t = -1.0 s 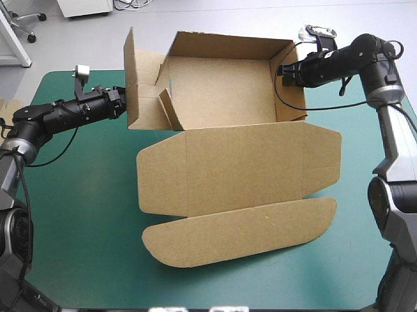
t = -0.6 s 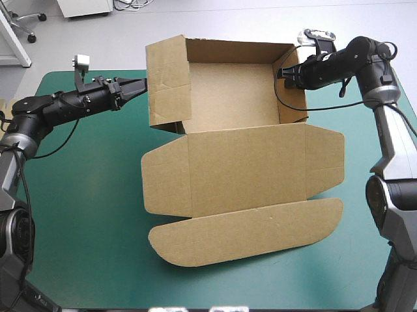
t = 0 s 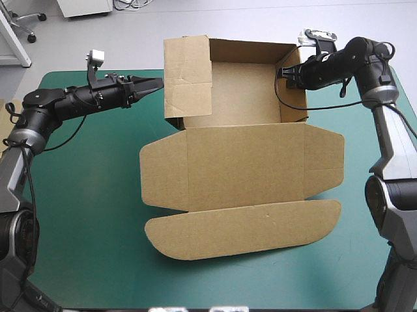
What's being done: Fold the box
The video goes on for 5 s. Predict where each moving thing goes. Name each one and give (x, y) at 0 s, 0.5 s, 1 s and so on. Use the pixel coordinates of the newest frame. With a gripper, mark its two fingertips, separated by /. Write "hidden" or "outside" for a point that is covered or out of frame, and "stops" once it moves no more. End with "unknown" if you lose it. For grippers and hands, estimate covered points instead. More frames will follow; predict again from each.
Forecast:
brown cardboard box: (242, 150) (236, 153) (235, 153) (232, 160) (229, 168) (225, 175) (222, 180) (220, 185) (217, 189) stops
left gripper: (163, 81)/(164, 85) (167, 82)/(167, 87) (166, 88)/(166, 93) (169, 97)/(168, 101) (173, 106)/(171, 110) (176, 115)/(173, 118) (175, 122)/(173, 124) (175, 128)/(172, 130) (174, 135)/(171, 136) (175, 137)/(166, 136) (177, 139)/(161, 136)
right gripper: (285, 83)/(289, 86) (280, 85)/(284, 87) (281, 87)/(285, 90) (277, 93)/(281, 96) (274, 99)/(277, 102) (270, 106)/(274, 108) (269, 112)/(273, 114) (268, 119)/(272, 120) (267, 125)/(272, 126) (265, 126)/(273, 126) (264, 127)/(275, 127)

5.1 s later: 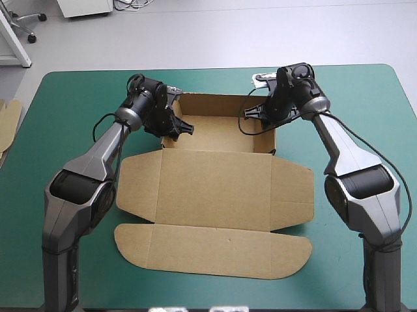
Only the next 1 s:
left gripper: (177, 139)/(160, 136) (176, 133)/(151, 128) (170, 122)/(146, 118)
right gripper: (263, 127)/(275, 127) (267, 122)/(284, 122) (273, 117)/(291, 117)

